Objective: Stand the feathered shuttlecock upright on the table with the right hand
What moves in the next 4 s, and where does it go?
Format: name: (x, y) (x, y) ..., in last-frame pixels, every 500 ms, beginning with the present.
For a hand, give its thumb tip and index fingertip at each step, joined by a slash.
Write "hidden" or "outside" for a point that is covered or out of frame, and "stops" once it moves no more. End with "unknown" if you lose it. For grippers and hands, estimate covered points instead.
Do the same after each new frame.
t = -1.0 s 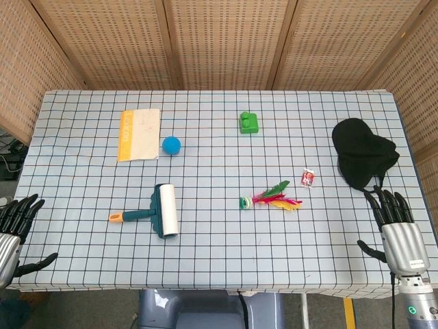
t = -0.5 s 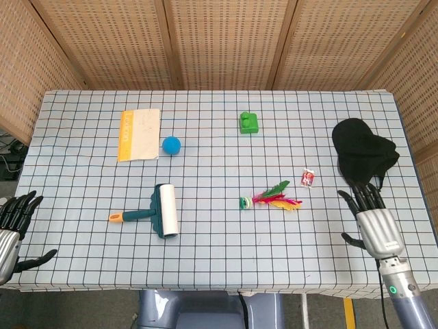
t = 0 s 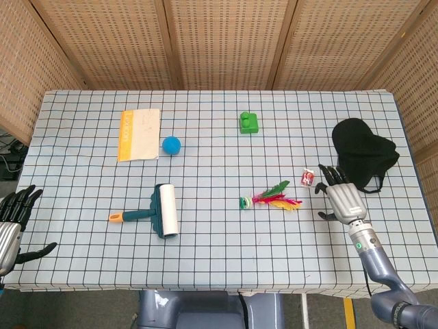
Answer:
colorful feathered shuttlecock: (270, 199) (270, 199) (269, 198) (264, 195) (264, 186) (269, 182) (263, 189) (261, 196) (261, 199)
right robot hand: (319, 213)/(316, 193) (300, 207)/(298, 194) (298, 203)/(296, 196) (292, 195)/(291, 191) (279, 182)/(277, 178) (270, 173)/(268, 169) (272, 182)/(265, 171) (268, 200)/(252, 172) (285, 207)/(263, 169)

